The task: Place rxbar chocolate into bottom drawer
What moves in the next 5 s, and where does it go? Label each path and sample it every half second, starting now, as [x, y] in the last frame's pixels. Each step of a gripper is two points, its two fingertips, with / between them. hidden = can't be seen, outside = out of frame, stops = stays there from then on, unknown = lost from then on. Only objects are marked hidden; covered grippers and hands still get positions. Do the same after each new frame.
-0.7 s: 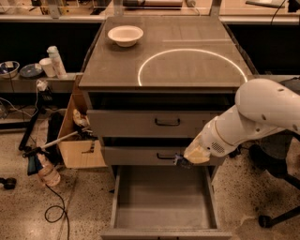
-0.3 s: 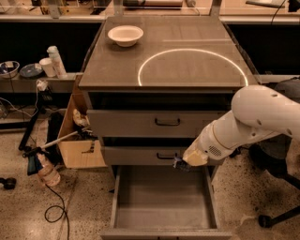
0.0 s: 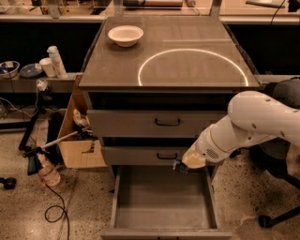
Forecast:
dark rxbar chocolate bar: [181, 167] [181, 169] [181, 172] [181, 175] [181, 179] [180, 184] [179, 187] [176, 189] [175, 191] [174, 194] [172, 200]
robot gripper with yellowish fingers: [182, 161]/[186, 166] [182, 164]/[186, 168] [181, 167]/[186, 171] [181, 170]/[186, 174] [181, 174]/[185, 179] [179, 179]/[183, 184] [177, 182]/[181, 187] [175, 185]/[179, 189] [172, 187]/[177, 191] [171, 190]/[176, 194] [171, 195]/[175, 199]

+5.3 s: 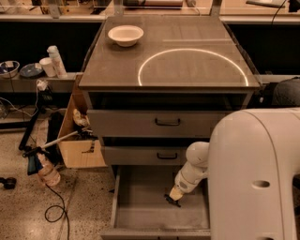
dark rxbar chocolate bar: [173, 201] [174, 205] [174, 208] [173, 207] [170, 204] [171, 204] [172, 206] [172, 212] [172, 218] stops
robot gripper with yellowish fingers: [170, 196]/[174, 200] [171, 201]/[175, 204] [171, 203]/[175, 207] [170, 203]/[174, 207] [167, 201]/[171, 205] [168, 201]/[172, 204] [169, 202]/[172, 206] [169, 208]/[172, 212] [169, 214]/[172, 217] [169, 214]/[173, 217] [167, 216]/[170, 219]

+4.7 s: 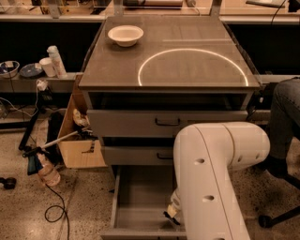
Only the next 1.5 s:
robot gripper with yellowish fingers: [169, 214]/[173, 217] [165, 217]/[169, 220] [162, 219]/[165, 223] [160, 221]/[163, 225]

